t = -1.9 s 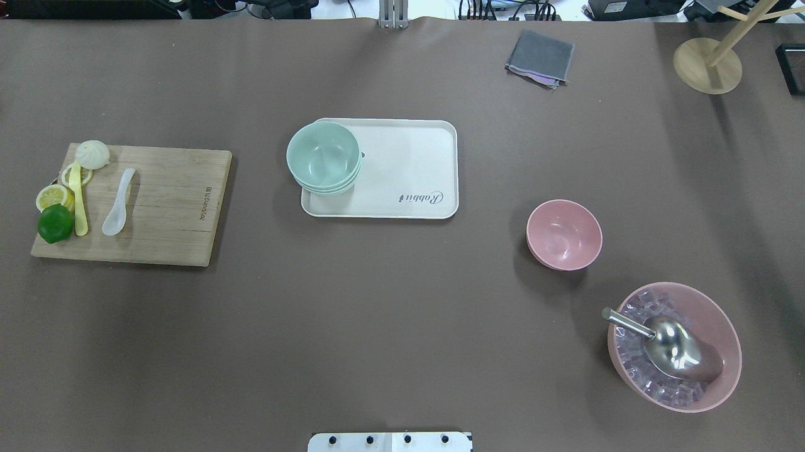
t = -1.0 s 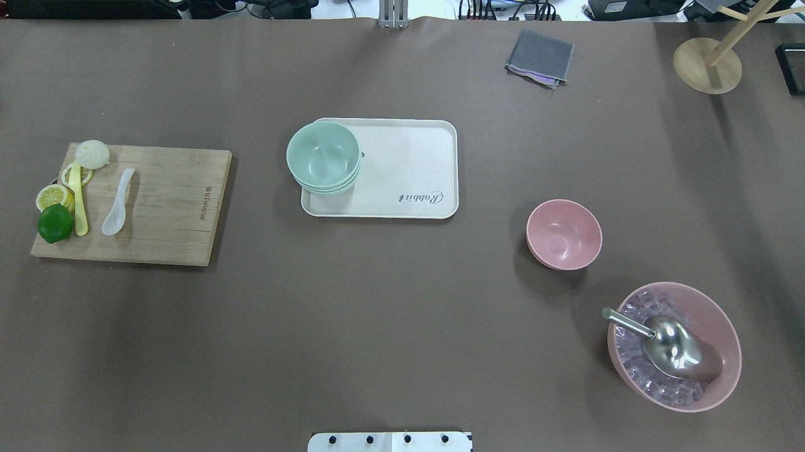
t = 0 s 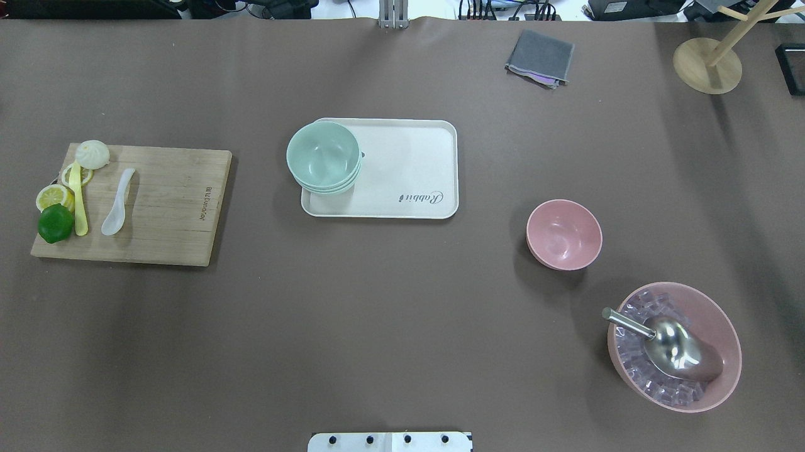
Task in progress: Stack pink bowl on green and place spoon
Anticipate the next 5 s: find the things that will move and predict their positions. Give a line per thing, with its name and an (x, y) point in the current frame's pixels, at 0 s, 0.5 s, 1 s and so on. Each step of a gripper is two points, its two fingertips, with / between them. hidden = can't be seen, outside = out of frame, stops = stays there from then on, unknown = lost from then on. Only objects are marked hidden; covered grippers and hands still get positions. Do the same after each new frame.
robot's right gripper: outside outside outside outside outside outside (773, 129)/outside (657, 119)/(697, 112) (579, 165)/(613, 157) (569, 207)/(601, 198) (578, 219)/(593, 214)

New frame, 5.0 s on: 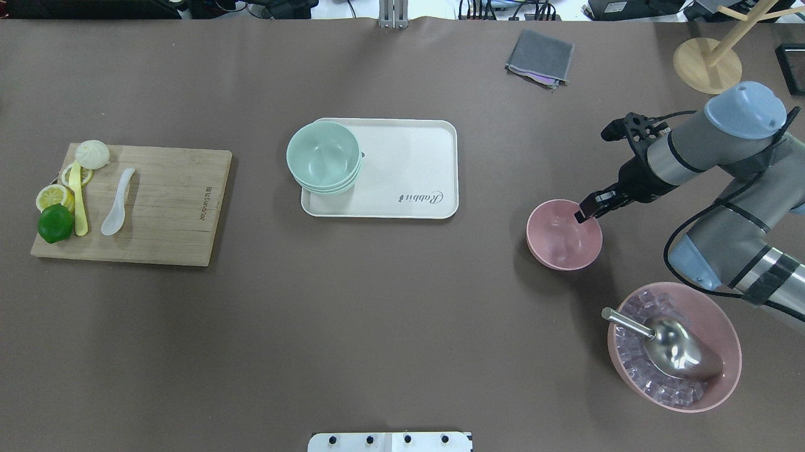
small pink bowl: (563, 235) (561, 222) (553, 192) (524, 150) (514, 139) (505, 132) (501, 129) (495, 128) (486, 132) (476, 135) (471, 134)
robot's left gripper: outside outside (46, 103)/(86, 104) (75, 131)/(116, 134) (89, 153)/(129, 151) (100, 173)/(139, 173) (105, 187)/(138, 189) (109, 190)/(135, 191) stops
robot's right gripper: (576, 219)/(595, 213) (584, 215)/(585, 215) (576, 188)/(578, 187) (551, 154)/(552, 154) (539, 143)/(541, 144) (533, 137)/(534, 138) (528, 134)/(530, 135) (524, 133)/(526, 133) (518, 137)/(520, 137) (505, 142)/(506, 142) (500, 141)/(502, 141)

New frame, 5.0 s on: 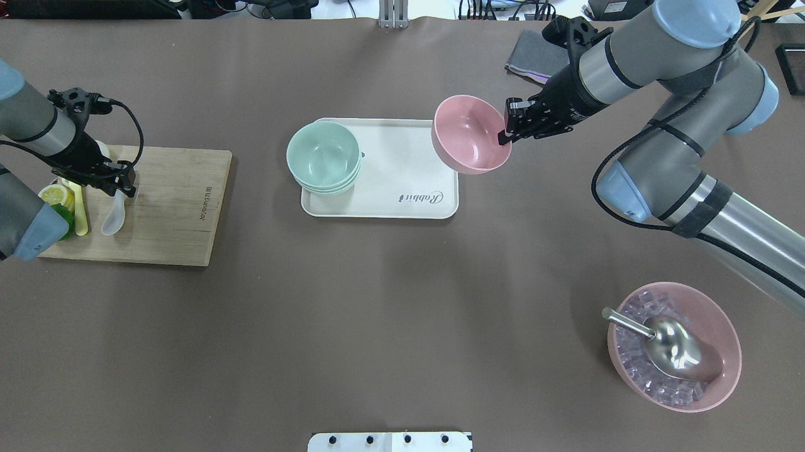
small pink bowl: (472, 134) (468, 132) (450, 133) (398, 142) (356, 131) (337, 135) (326, 137) (322, 136) stops
white soup spoon: (118, 206) (118, 204) (117, 193) (104, 175) stops
robot's left gripper: (113, 191)/(132, 192) (120, 190)/(128, 190) (121, 179)/(129, 179) (106, 160)/(114, 160) stops
robot's right gripper: (501, 141)/(502, 141) (497, 139)/(499, 140) (482, 139)/(484, 140) (431, 151)/(432, 152) (387, 144)/(389, 144) (372, 147)/(374, 147) (358, 149)/(360, 150) stops

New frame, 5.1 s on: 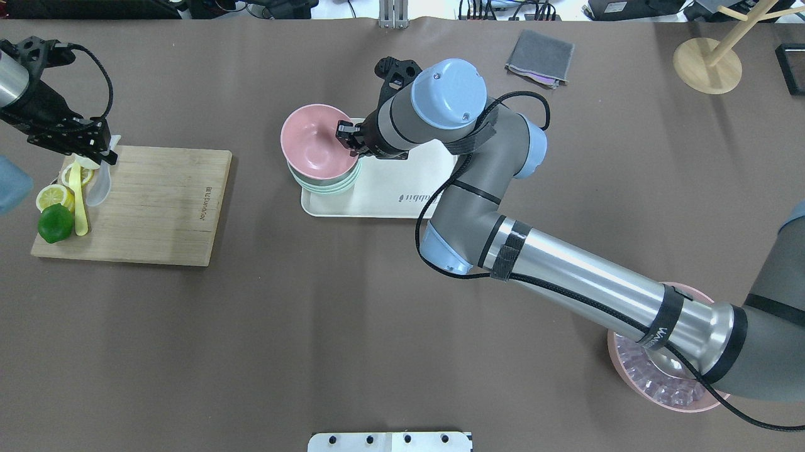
white soup spoon: (103, 175) (103, 175) (135, 158) (196, 137) (251, 125) (296, 125) (323, 137) (326, 143) stops
robot's left gripper: (106, 160)/(114, 160) (106, 161)/(114, 160) (134, 135)/(142, 134) (188, 100)/(196, 98) (266, 109)/(274, 107) (311, 102)/(318, 100) (313, 108)/(324, 106) (266, 107)/(307, 99) (142, 84)/(184, 84) (3, 85)/(47, 96) outside
robot's right gripper: (355, 152)/(357, 153) (344, 146)/(370, 154) (341, 135)/(385, 148) (389, 129)/(432, 141) (441, 137)/(481, 146) (466, 138)/(506, 147) (468, 136)/(508, 145) (507, 112)/(547, 122) (640, 114)/(680, 119) (790, 155)/outside outside

